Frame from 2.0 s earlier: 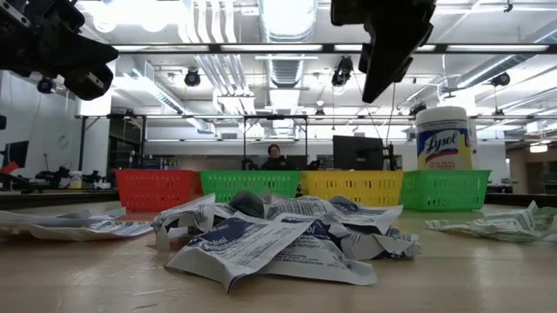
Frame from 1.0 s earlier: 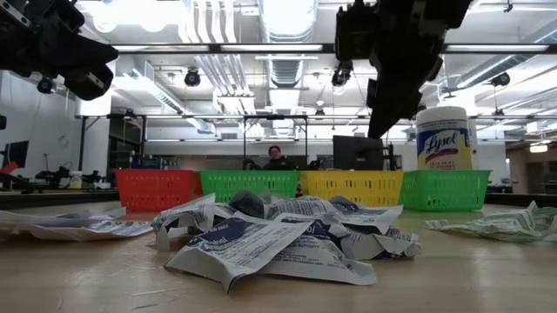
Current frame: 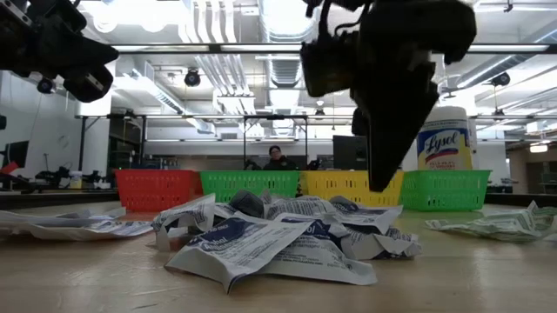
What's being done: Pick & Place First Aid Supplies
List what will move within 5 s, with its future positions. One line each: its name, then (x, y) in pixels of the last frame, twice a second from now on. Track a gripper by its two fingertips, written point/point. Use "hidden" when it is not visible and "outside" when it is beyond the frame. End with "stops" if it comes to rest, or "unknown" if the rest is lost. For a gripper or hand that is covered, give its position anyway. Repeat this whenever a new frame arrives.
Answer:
robot's right gripper: (381, 190)/(378, 193) (356, 194)/(356, 195) (361, 214)/(364, 214) (352, 203)/(355, 204) (362, 214)/(367, 215) (357, 206)/(362, 209) (362, 212)/(367, 215) (360, 220)/(369, 222) (372, 232)/(378, 233) (377, 232)/(378, 232) (397, 211)/(397, 211)

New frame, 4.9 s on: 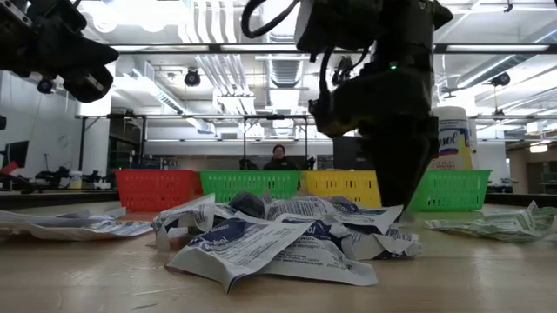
small white first aid packet: (396, 218) (382, 146) (386, 98) (410, 90) (422, 107) (423, 129) (423, 150) (433, 176) hidden hidden hidden
robot's right gripper: (392, 222)/(392, 222) (389, 153)/(389, 153) (378, 88)/(378, 88) (424, 91)/(424, 91) (431, 108)/(431, 108) (434, 120)/(434, 120) (425, 151)/(425, 151) (432, 176)/(432, 176) (432, 183)/(432, 183) (423, 181)/(427, 180) (380, 140)/(385, 142)

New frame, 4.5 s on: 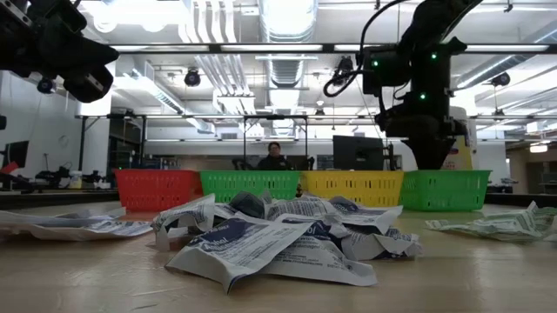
robot's right gripper: (423, 181)/(427, 180) (380, 140)/(385, 142) (377, 109)/(379, 113) (387, 92)/(387, 98) (366, 78)/(362, 85) (349, 138)/(343, 146) (334, 173)/(328, 176) (338, 205)/(334, 206) (341, 220)/(337, 220) (347, 224)/(346, 223) (349, 223)/(349, 223)

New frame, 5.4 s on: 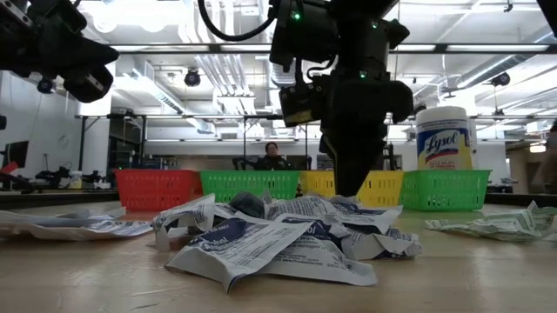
crumpled blue and white packet: (343, 203) (368, 190) (381, 171) (393, 150) (404, 130) (414, 120) (425, 129) (437, 137) (436, 161) hidden hidden
robot's right gripper: (342, 208)/(342, 208) (369, 186)/(369, 185) (432, 170)/(431, 170) (447, 146)/(447, 146) (409, 120)/(409, 120) (429, 87)/(429, 87) (432, 98)/(432, 98) (440, 136)/(440, 136) (441, 163)/(441, 163) (443, 183)/(443, 183) (440, 183)/(440, 183)

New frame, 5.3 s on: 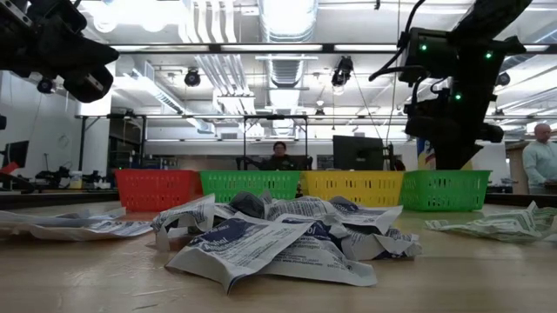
robot's right gripper: (439, 183)/(439, 183) (431, 182)/(436, 182) (405, 161)/(412, 163) (389, 131)/(393, 135) (374, 82)/(373, 90) (364, 78)/(361, 89) (372, 170)/(371, 173) (340, 191)/(340, 191) (351, 202)/(351, 200) (358, 227)/(359, 224) (357, 225)/(357, 223)

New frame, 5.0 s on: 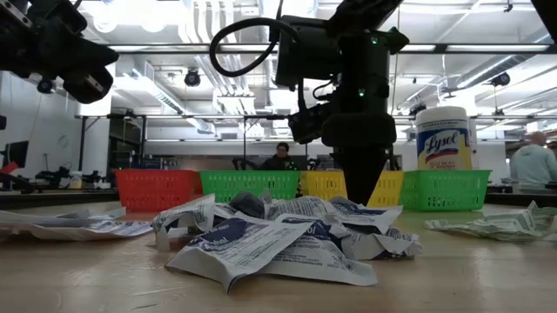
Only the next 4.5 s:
flat white first aid packet: hidden hidden hidden hidden (348, 183) (362, 143) (387, 147) (411, 151) hidden hidden
robot's right gripper: (357, 225)/(358, 223) (358, 224)/(358, 224) (355, 220)/(355, 220) (354, 216)/(354, 216) (351, 182)/(351, 182) (368, 144)/(368, 145) (419, 141)/(419, 141) (419, 141)/(419, 141) (427, 163)/(427, 163) (429, 183)/(429, 183)

